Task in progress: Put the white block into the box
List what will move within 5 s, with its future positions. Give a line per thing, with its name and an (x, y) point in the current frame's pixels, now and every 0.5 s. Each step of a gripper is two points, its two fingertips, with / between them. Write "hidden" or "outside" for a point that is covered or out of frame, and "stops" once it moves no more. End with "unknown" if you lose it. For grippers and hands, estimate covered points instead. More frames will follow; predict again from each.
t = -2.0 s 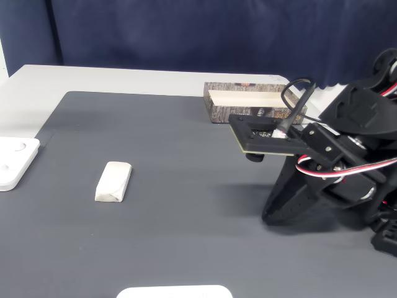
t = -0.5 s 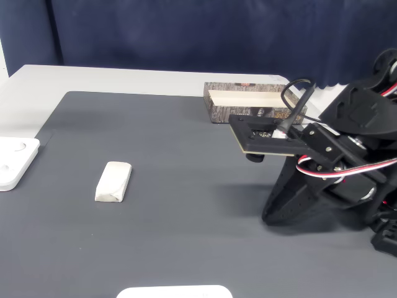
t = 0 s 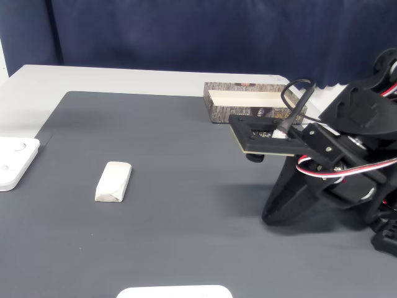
gripper: (283, 231)/(283, 231) (283, 231)/(283, 231) (283, 231)/(283, 231) (284, 216)/(283, 216) (260, 193)/(260, 193) (219, 180)/(218, 180) (174, 169)/(174, 169) (149, 169)/(148, 169) (126, 171)/(125, 170) (115, 171)/(115, 171) (116, 174)/(116, 174)

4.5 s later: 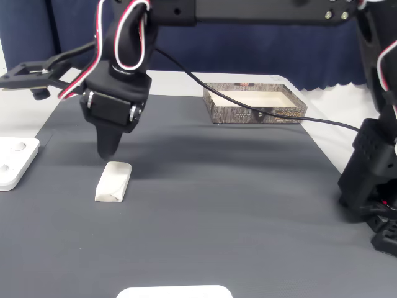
gripper: (115, 171)/(115, 171) (116, 174)/(116, 174) (121, 177)/(120, 177) (117, 180)/(117, 180) (114, 181)/(114, 181) (119, 180)/(119, 180) (116, 172)/(120, 167) (111, 167)/(122, 152) (109, 172)/(126, 146) (104, 176)/(120, 151) (102, 178)/(117, 154)

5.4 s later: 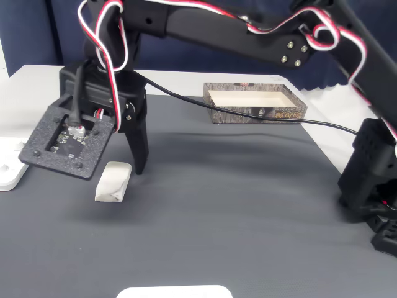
white block: (114, 182) (114, 182) (114, 182) (114, 182) (114, 182) (114, 182) (114, 182) (114, 182) (114, 182) (114, 182) (117, 169)
gripper: (103, 178)/(118, 155) (106, 181)/(120, 158) (106, 184)/(120, 161) (110, 190)/(124, 166) (107, 189)/(122, 165) (110, 192)/(125, 168) (111, 195)/(126, 171) (111, 196)/(121, 180) (112, 197)/(120, 185) (114, 197)/(121, 185) (123, 185)/(128, 173)

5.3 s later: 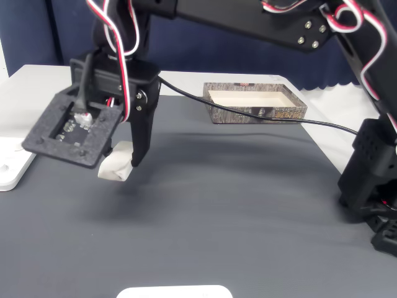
white block: (119, 161) (128, 146) (137, 131) (168, 111) (204, 90) (238, 72) (263, 67) (259, 76) (252, 91) (250, 101) (248, 105)
gripper: (122, 173)/(126, 162) (126, 161)/(128, 150) (142, 142)/(140, 132) (183, 128)/(179, 119) (217, 107)/(216, 100) (237, 74)/(240, 69) (259, 68)/(265, 65) (253, 73)/(260, 72) (246, 88)/(254, 86) (243, 97)/(250, 96) (242, 102)/(249, 101)

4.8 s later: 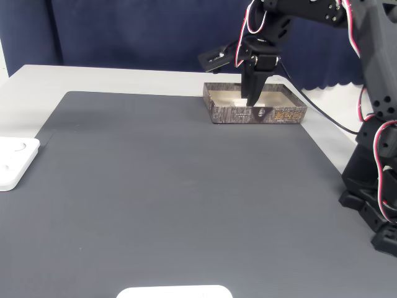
gripper: (242, 101)/(250, 99) (241, 102)/(249, 100) (240, 100)/(260, 96) (235, 86)/(257, 82) (235, 66)/(254, 61) (232, 77)/(232, 77) (236, 85)/(235, 85) (237, 100)/(237, 100) (256, 151)/(256, 151) (265, 181)/(264, 181) (269, 201)/(268, 201)

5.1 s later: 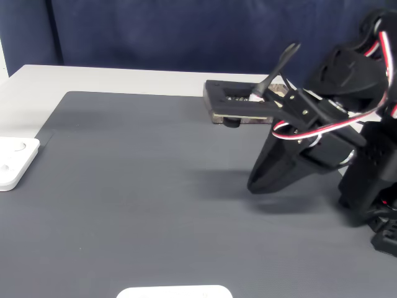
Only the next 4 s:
gripper: (268, 203)/(267, 203) (264, 212)/(264, 211) (260, 217)/(260, 217) (266, 217)/(266, 217) (276, 221)/(276, 221) stops

